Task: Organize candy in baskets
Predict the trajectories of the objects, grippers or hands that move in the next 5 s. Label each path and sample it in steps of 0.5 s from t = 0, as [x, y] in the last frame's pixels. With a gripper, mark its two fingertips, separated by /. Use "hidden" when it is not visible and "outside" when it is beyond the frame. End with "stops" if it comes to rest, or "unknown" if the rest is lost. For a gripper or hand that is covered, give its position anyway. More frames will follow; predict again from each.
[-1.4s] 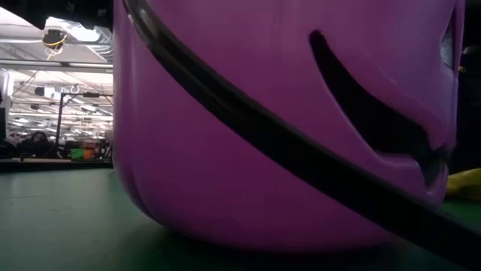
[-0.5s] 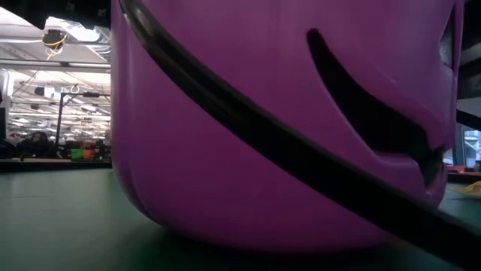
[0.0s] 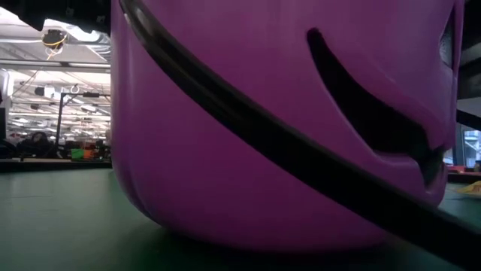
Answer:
yellow candy packet: [472, 189] [472, 189] [472, 189] [470, 189] [467, 188] [464, 188] [462, 188] [462, 187] [462, 185] [462, 175] hidden
right gripper: outside outside outside outside outside [460, 173]/[478, 179] [443, 168]/[476, 171] [447, 176]/[479, 177] [451, 182]/[475, 183] [454, 168]/[469, 170] outside

